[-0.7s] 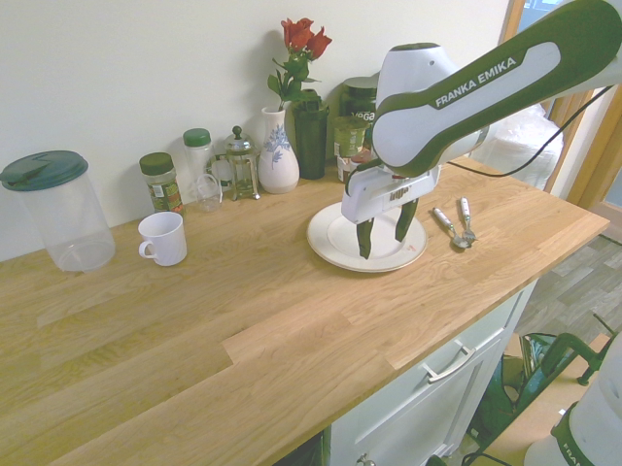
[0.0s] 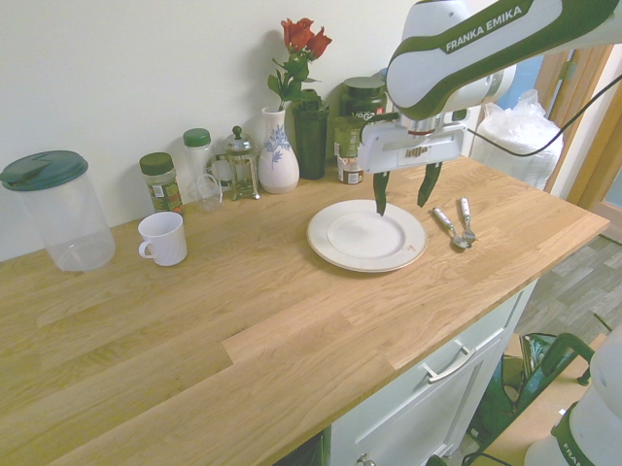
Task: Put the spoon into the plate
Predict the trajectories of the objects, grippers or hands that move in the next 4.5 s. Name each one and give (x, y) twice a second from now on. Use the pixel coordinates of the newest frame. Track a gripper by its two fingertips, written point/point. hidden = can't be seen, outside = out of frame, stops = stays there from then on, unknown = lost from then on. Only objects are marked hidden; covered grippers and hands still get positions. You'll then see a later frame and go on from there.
white-handled metal spoon: (451, 229) (451, 229) (451, 229) (451, 229) (451, 229) (451, 230) (450, 227) (439, 210) (409, 208) (390, 220)
robot gripper: (381, 215)/(421, 206) (396, 218)/(433, 211) (412, 222)/(446, 216) (425, 224)/(455, 221) (432, 225)/(450, 222) (436, 223)/(444, 221) (434, 218)/(443, 216) (422, 201)/(431, 199) (392, 200)/(400, 197) (373, 212)/(381, 209)

